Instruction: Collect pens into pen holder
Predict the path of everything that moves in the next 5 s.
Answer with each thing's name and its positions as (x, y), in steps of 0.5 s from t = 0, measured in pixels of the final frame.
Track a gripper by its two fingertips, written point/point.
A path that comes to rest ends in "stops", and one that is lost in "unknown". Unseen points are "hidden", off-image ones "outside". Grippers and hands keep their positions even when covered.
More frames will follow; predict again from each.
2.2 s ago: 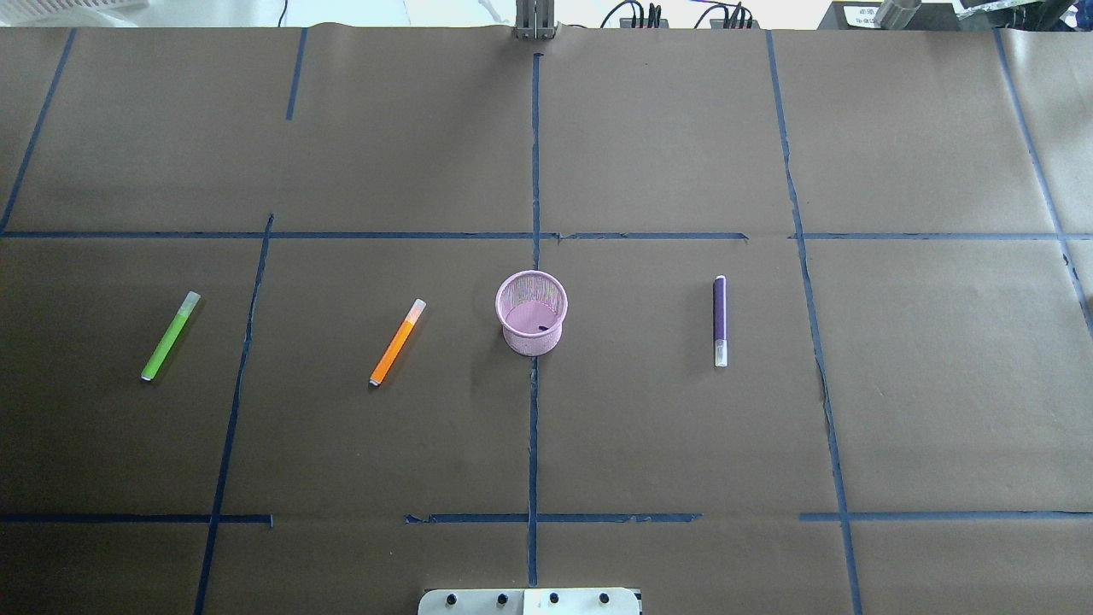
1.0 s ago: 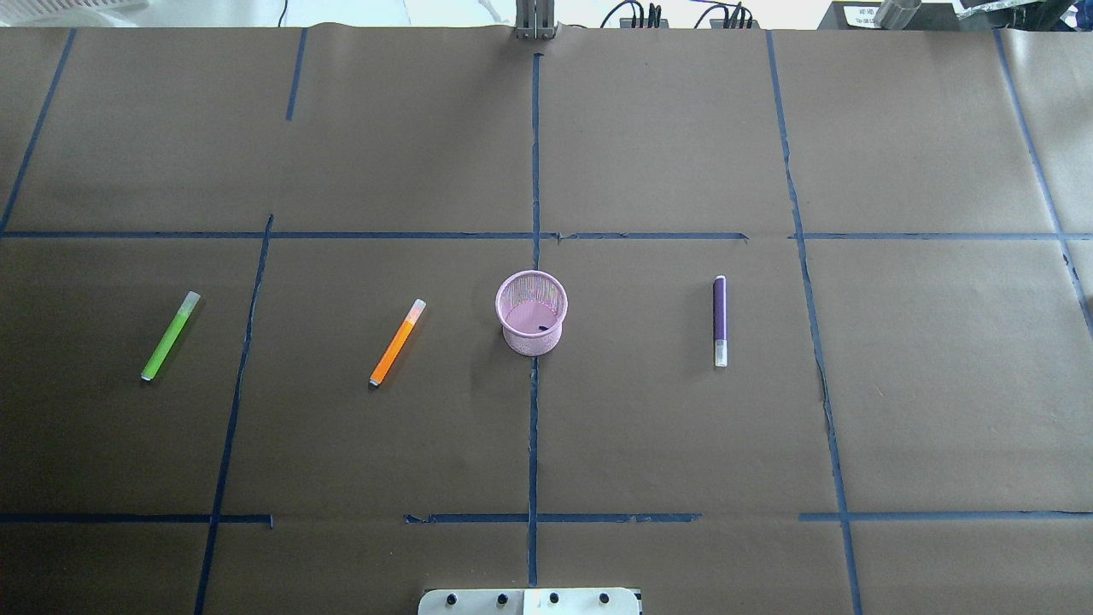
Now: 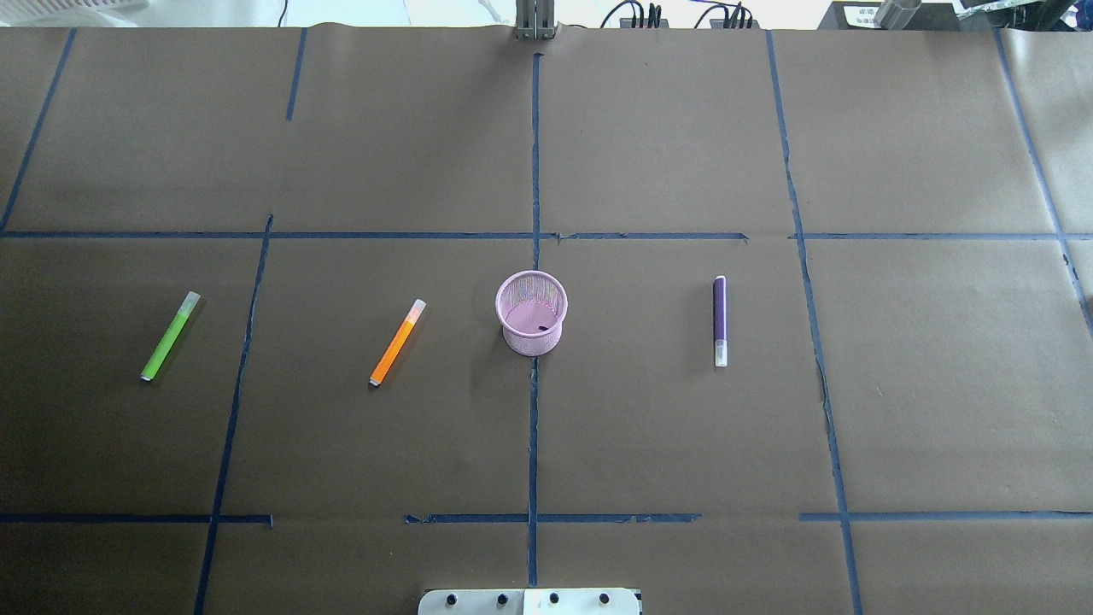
robot's left gripper: outside outside (33, 184)/(81, 209) (83, 211)/(128, 240) (64, 194)/(112, 231) (98, 220)/(148, 254) (132, 256)/(189, 279) (133, 270)/(190, 289) (147, 291)/(202, 309) (153, 296)/(207, 313) (158, 299)/(204, 314)

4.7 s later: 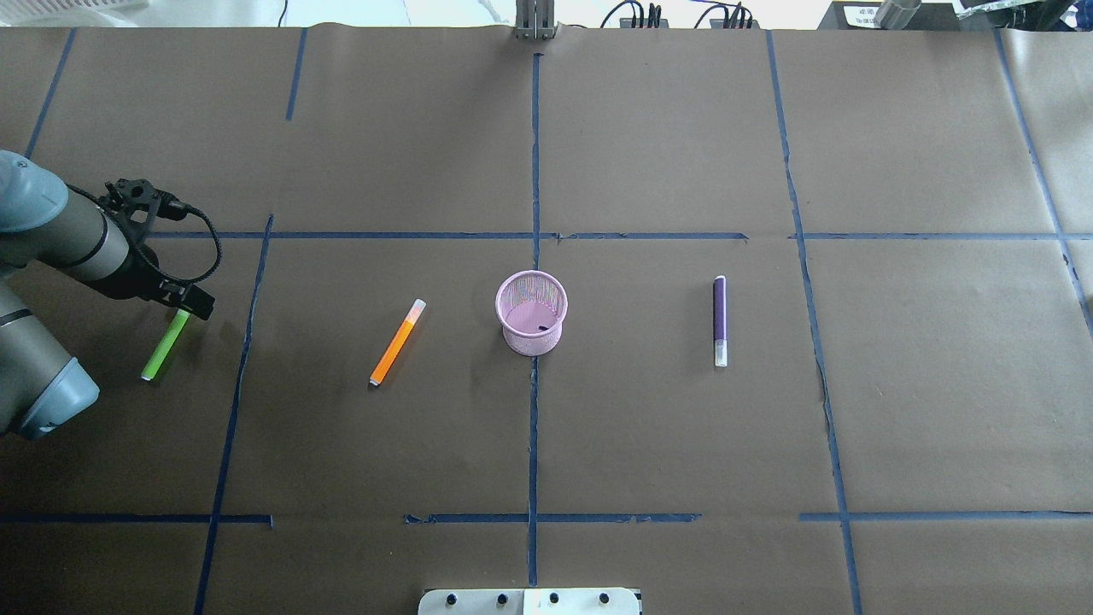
green pen: (171, 337) (171, 337) (171, 337) (176, 332) (179, 328) (261, 217) (346, 159) (412, 166) (467, 203) (501, 237) (516, 251)
robot's left gripper: (154, 296)/(207, 314) (162, 302)/(201, 316) (170, 309)/(195, 317) (180, 312)/(190, 315) (198, 291)/(208, 295) (269, 192)/(279, 197) (356, 129)/(365, 136) (418, 137)/(426, 145) (470, 179)/(478, 188) (504, 214)/(513, 222) (519, 231)/(528, 239)

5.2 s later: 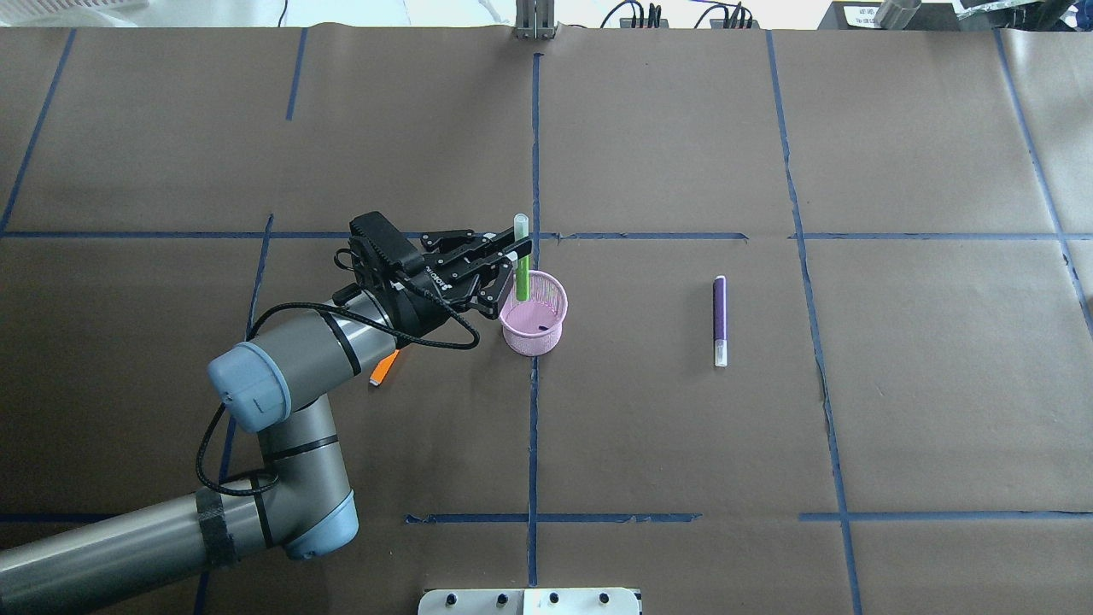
green pen: (523, 258) (528, 278) (533, 317) stops
robot's left gripper: (521, 236)/(530, 243) (524, 246)/(538, 257) (513, 238)/(556, 271) (524, 221)/(579, 260) (510, 186)/(569, 223) (461, 178)/(520, 213) (388, 183)/(443, 216) (360, 184)/(414, 216) (357, 185)/(411, 218) (356, 185)/(410, 218) (350, 190)/(404, 222)

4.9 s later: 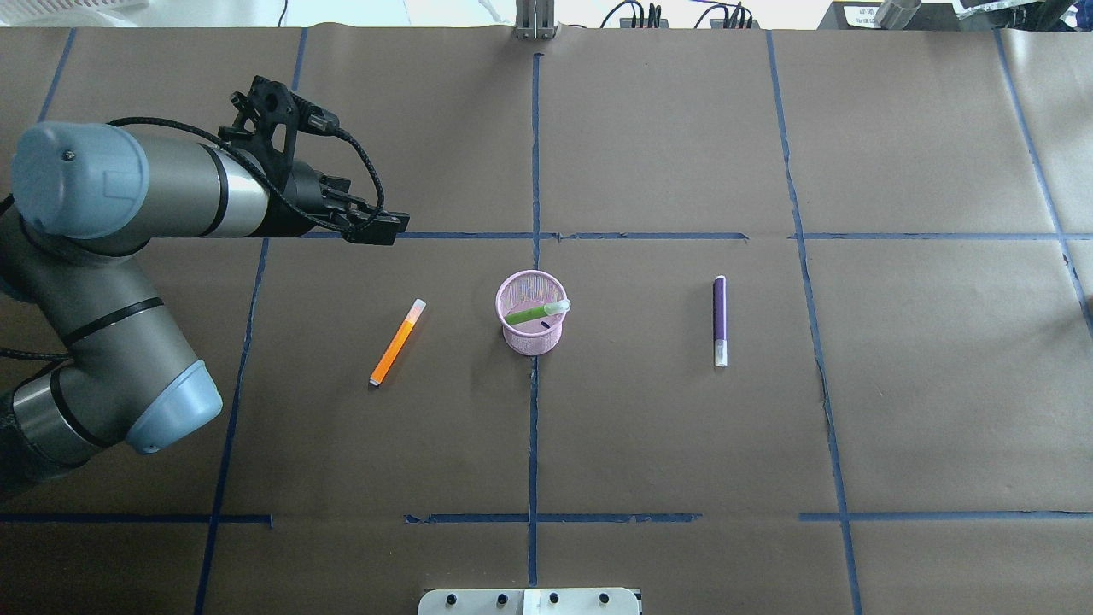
yellow pen: hidden hidden hidden hidden hidden hidden (1075, 233) (1026, 158) (908, 124) (749, 122) (604, 187)
robot's left gripper: (351, 189)/(404, 222) (349, 190)/(403, 223) (349, 191)/(402, 223) (348, 191)/(401, 224) (348, 191)/(401, 224) (348, 193)/(401, 226) (339, 217)/(390, 249) (324, 236)/(374, 268) (325, 240)/(376, 271) (333, 247)/(385, 278) (337, 260)/(390, 291)
robot's right gripper: outside outside outside outside outside outside (1074, 210)/(1082, 207) (1021, 113)/(1030, 111) (859, 60)/(868, 58) (680, 110)/(690, 109) (556, 179)/(568, 177)

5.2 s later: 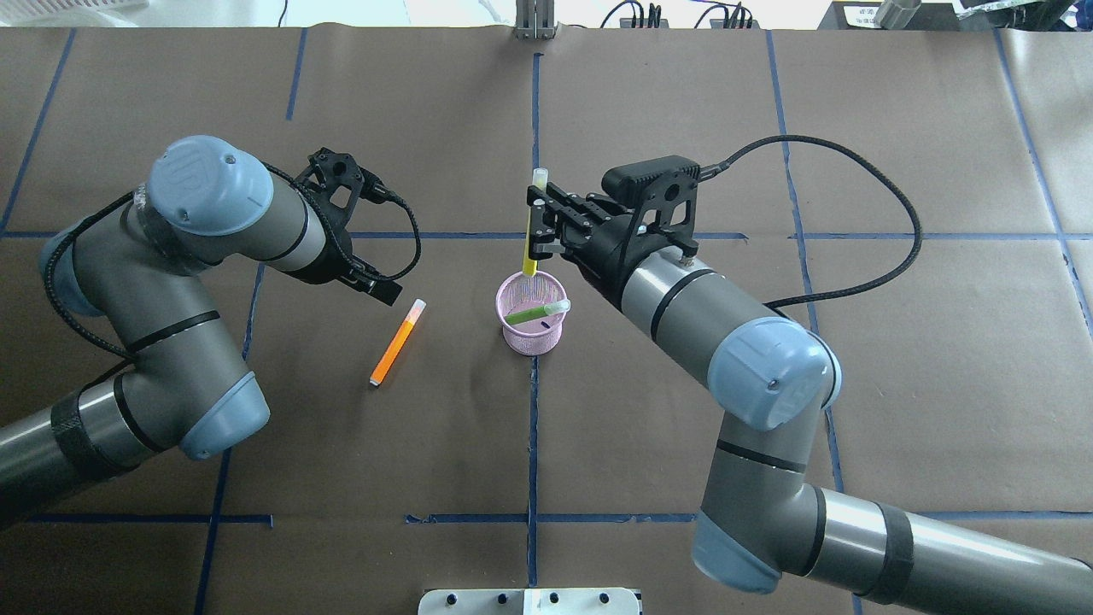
yellow pen: (535, 224) (530, 253) (526, 279) (524, 296) stops
robot's left gripper: (337, 262)/(389, 294) (336, 265)/(388, 296) (335, 265)/(388, 296) (336, 265)/(388, 296) (341, 266)/(393, 298) (357, 281)/(410, 312) (371, 295)/(423, 324) (376, 302)/(429, 328) (377, 304)/(430, 329) (383, 304)/(431, 328) (390, 313)/(428, 332)
robot's right gripper: (526, 200)/(538, 197) (516, 238)/(528, 234) (520, 257)/(532, 252) (501, 269)/(549, 251) (502, 250)/(568, 232) (597, 224)/(666, 217) (672, 218)/(743, 219) (702, 210)/(774, 214) stops

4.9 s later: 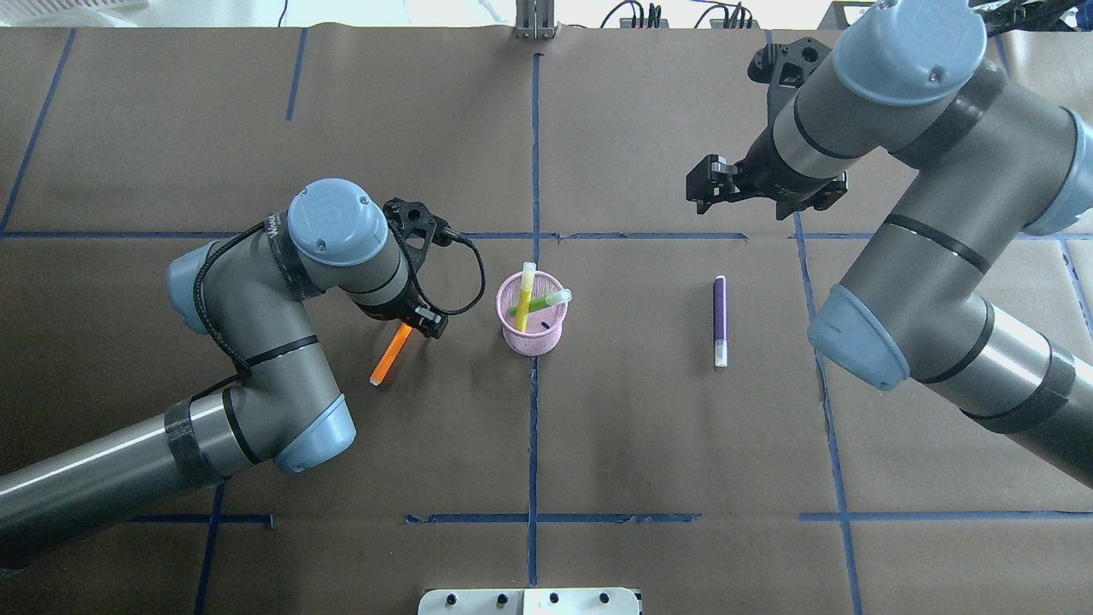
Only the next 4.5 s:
orange pen: (398, 343) (400, 343) (402, 343) (406, 321) (425, 251) (447, 212) (466, 206) (495, 235) (518, 264) (528, 291)
robot's left gripper: (389, 311)/(429, 331) (392, 317)/(427, 335) (403, 321)/(422, 331) (413, 312)/(422, 317) (425, 227)/(436, 232) (455, 172)/(465, 178) (484, 201)/(493, 207) (508, 228)/(517, 235) (525, 248)/(533, 256) (532, 264)/(543, 273)
robot's right gripper: (702, 207)/(774, 212) (702, 208)/(775, 213) (702, 207)/(775, 212) (704, 205)/(776, 210) (710, 213)/(783, 218) (719, 221)/(791, 227) (722, 223)/(794, 229) stops

